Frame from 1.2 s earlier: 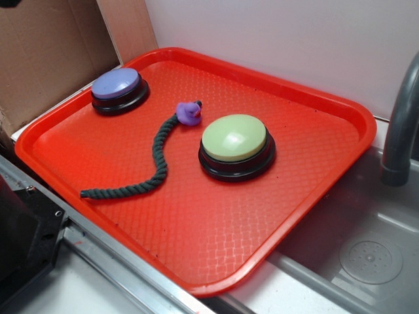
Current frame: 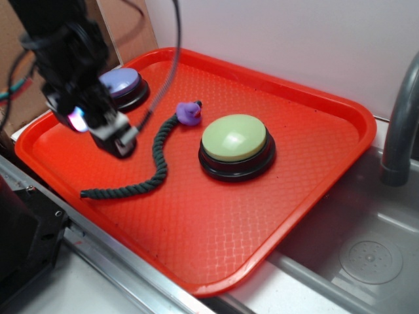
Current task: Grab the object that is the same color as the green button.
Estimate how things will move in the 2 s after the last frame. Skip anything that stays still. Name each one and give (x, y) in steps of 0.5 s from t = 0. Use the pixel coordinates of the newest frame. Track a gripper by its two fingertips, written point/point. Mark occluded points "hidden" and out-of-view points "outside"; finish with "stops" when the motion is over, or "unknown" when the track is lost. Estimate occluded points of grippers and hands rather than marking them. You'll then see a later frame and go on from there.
dark green rope: (157, 167) (157, 167) (157, 168) (147, 160) (130, 116)
robot's right gripper: (86, 127)/(121, 145) (123, 167)/(159, 185) (145, 182)/(176, 199) (146, 186)/(161, 193) (130, 114)/(141, 117)

